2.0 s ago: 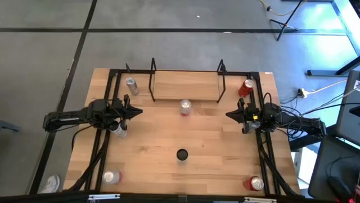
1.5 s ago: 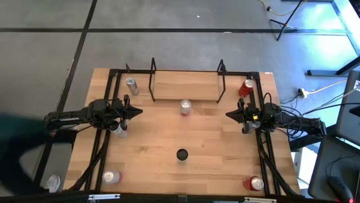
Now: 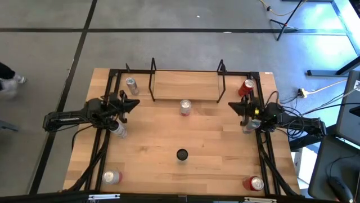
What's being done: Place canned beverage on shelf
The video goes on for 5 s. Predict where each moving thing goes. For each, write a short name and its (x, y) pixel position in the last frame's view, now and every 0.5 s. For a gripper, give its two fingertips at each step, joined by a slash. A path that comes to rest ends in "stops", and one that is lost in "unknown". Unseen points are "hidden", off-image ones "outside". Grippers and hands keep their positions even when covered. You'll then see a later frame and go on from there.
silver and pink can: (186, 108) (186, 108) (186, 108) (186, 108) (186, 108) (186, 108) (186, 108) (186, 109) (185, 124) stops
robot's left gripper: (139, 100)/(139, 101) (135, 89)/(135, 90) (135, 84)/(135, 84) (134, 84)/(135, 84) (135, 84)/(135, 85) (135, 85)/(136, 85) (135, 85)/(136, 85) (136, 85)/(136, 85) (138, 88)/(138, 88) stops
robot's right gripper: (229, 102)/(229, 102) (236, 88)/(236, 88) (212, 82)/(212, 82) (189, 94)/(195, 86) (180, 98)/(189, 89) (180, 105)/(190, 99) (181, 108)/(189, 101) (182, 117)/(185, 109) (185, 130)/(183, 121) (185, 133)/(182, 121) (185, 125)/(189, 112)

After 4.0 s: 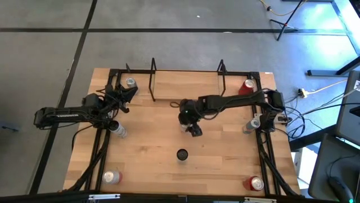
robot's right gripper: (185, 130)/(183, 121) (185, 133)/(182, 121) (185, 125)/(189, 112) (177, 123)/(188, 115) (177, 126)/(188, 118) (181, 127)/(187, 120) (187, 135)/(185, 127) (187, 136)/(185, 124) (189, 128)/(195, 115) (182, 129)/(193, 120) (183, 131)/(194, 121)

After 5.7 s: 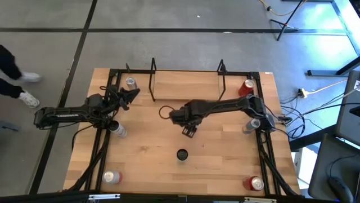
silver and pink can: (191, 122) (200, 100) (207, 84) (210, 81) stops
robot's left gripper: (140, 89)/(140, 90) (139, 88)/(139, 88) (146, 84)/(146, 85) (157, 88)/(157, 88) (157, 88)/(157, 89) (158, 90)/(158, 90) (158, 92)/(159, 95) (159, 94)/(159, 101) (162, 109)/(161, 118) (147, 129)/(148, 136) (133, 148)/(136, 155)
robot's right gripper: (193, 126)/(197, 117) (203, 104)/(204, 94) (207, 81)/(210, 72) (211, 82)/(214, 75) (212, 85)/(215, 77) (210, 82)/(214, 72) (207, 80)/(212, 69) (185, 98)/(186, 85) (186, 130)/(185, 115) (203, 141)/(202, 125) (206, 143)/(206, 129)

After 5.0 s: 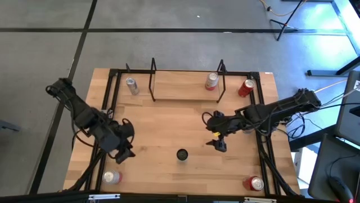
silver and pink can: (112, 178) (112, 178) (112, 178) (112, 178) (112, 178) (113, 178) (114, 179) (119, 175) (140, 148) (158, 132) (164, 132)
robot's left gripper: (133, 148)/(136, 155) (133, 140)/(137, 148) (139, 140)/(145, 150) (122, 152)/(126, 164) (105, 168)/(108, 181) (108, 169)/(109, 183) (108, 170)/(109, 185) (114, 170)/(115, 181) (139, 142)/(141, 152) (156, 124)/(159, 132) (162, 126)/(164, 138)

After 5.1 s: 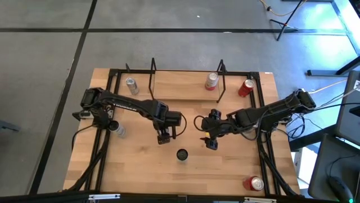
silver and pink can: (164, 133) (165, 134) (165, 134) (165, 134) (167, 131) (176, 121) (185, 111) (195, 101) (205, 91) (210, 89) (214, 88)
robot's left gripper: (163, 126)/(165, 138) (156, 127)/(157, 140) (146, 129)/(151, 141) (146, 129)/(151, 141) (147, 130)/(151, 142) (147, 130)/(151, 141) (147, 129)/(151, 141) (148, 127)/(153, 138) stops
robot's right gripper: (200, 138)/(203, 124) (188, 136)/(190, 121) (170, 135)/(171, 121) (164, 138)/(164, 124) (162, 137)/(163, 127) (171, 126)/(172, 116) (195, 102)/(198, 93) (201, 89)/(206, 82) (203, 90)/(208, 83) (204, 92)/(210, 82) (209, 88)/(215, 80)

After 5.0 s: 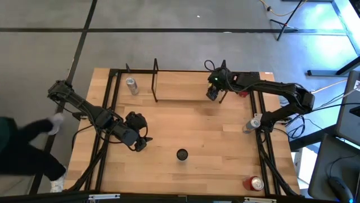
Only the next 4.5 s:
robot's left gripper: (148, 127)/(152, 138) (148, 127)/(152, 138) (148, 127)/(152, 139) (148, 127)/(152, 139) (148, 127)/(152, 139) (148, 127)/(152, 139) (155, 130)/(159, 142) (162, 142)/(165, 154) (173, 143)/(176, 156) (175, 142)/(178, 154)
robot's right gripper: (209, 88)/(215, 80) (209, 90)/(215, 81) (208, 90)/(215, 82) (208, 90)/(215, 82) (209, 90)/(217, 81) (209, 85)/(217, 75) (207, 91)/(212, 80) (195, 138)/(194, 125) (188, 159)/(184, 144) (183, 162)/(180, 148)

